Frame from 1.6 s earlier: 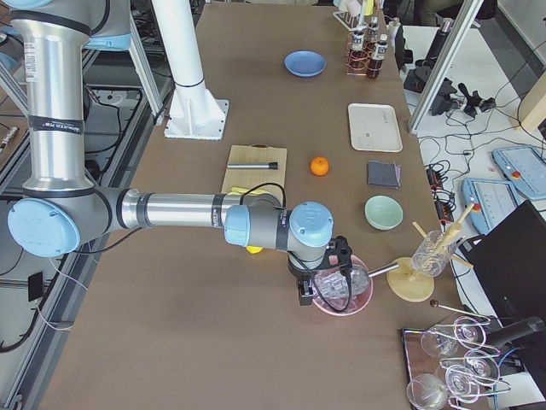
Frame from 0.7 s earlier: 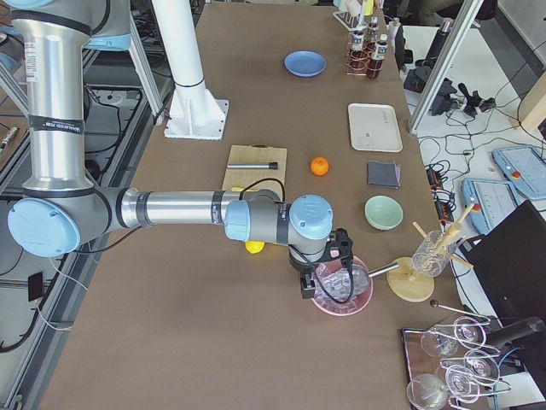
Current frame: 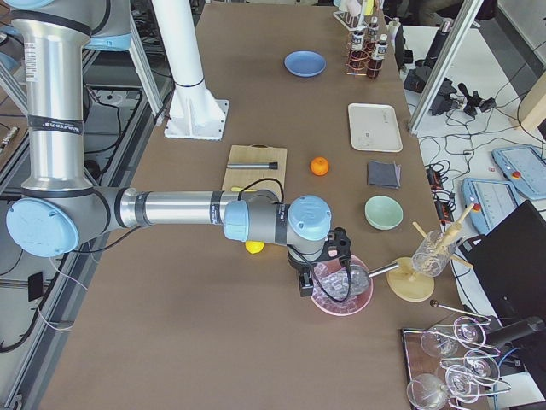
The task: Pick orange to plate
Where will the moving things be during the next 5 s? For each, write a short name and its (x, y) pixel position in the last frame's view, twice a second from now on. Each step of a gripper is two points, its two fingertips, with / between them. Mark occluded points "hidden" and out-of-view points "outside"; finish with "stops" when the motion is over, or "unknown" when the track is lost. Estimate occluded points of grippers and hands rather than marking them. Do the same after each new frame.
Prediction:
robot's left gripper: outside/(298, 2) outside/(299, 2) outside/(296, 2) outside/(295, 3) outside/(296, 2) outside/(297, 1) outside/(297, 2) outside/(300, 2) (302, 12)/(301, 17) (298, 36)/(297, 42) (299, 52)/(299, 57)
robot's right gripper: (298, 257)/(303, 288) (294, 262)/(298, 293) (291, 265)/(295, 296) (290, 267)/(294, 299) (289, 268)/(293, 300) (289, 269)/(293, 300) (288, 270)/(292, 301) (287, 270)/(290, 301) (288, 263)/(291, 295) (289, 252)/(294, 281) (290, 248)/(296, 278)

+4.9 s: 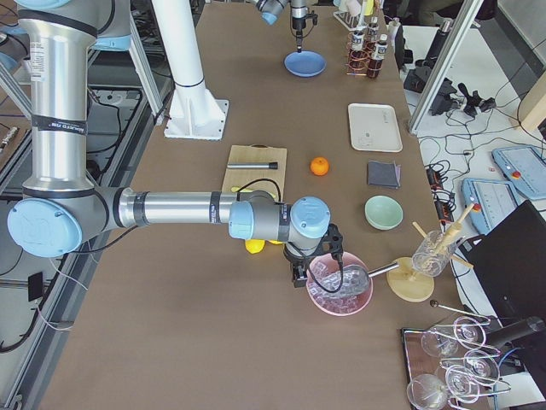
orange: (319, 166) (319, 166) (319, 166) hidden hidden (319, 166) (319, 166) (319, 166) (320, 155) (322, 143) (305, 131)
blue plate: (305, 63) (304, 66) (304, 70) (310, 84) (300, 99) (290, 114) (286, 118) (285, 120) stops
robot's left gripper: (299, 51)/(299, 56) (299, 57)/(298, 59) (302, 60)/(302, 60) (305, 76)/(305, 76) (293, 96)/(293, 96) (285, 107)/(285, 108) (282, 110)/(282, 110) (281, 111)/(281, 111) (281, 111)/(281, 111) (287, 98)/(289, 102) (298, 81)/(300, 85)
robot's right gripper: (290, 249)/(296, 278) (291, 246)/(297, 275) (303, 223)/(308, 251) (316, 183)/(320, 207) (316, 164)/(319, 183) (318, 158)/(320, 176) (318, 154)/(320, 171) (319, 157)/(321, 174) (320, 157)/(321, 173) (322, 139)/(324, 153) (302, 115)/(302, 128)

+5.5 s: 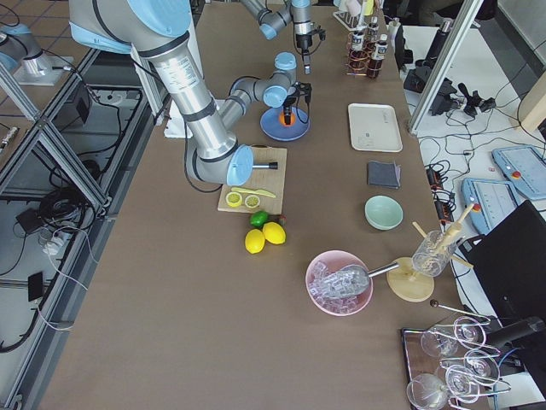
robot's left gripper: (305, 72)/(306, 77) (305, 71)/(306, 77) (306, 71)/(306, 76) (317, 54)/(317, 59) (322, 20)/(319, 28) outside/(313, 0) outside outside stops
robot's right gripper: (288, 112)/(288, 124) (285, 115)/(285, 127) (285, 116)/(284, 128) (290, 111)/(289, 126) (315, 139)/(319, 157) (323, 213)/(332, 238) (312, 264)/(321, 294) (307, 267)/(315, 298) stops

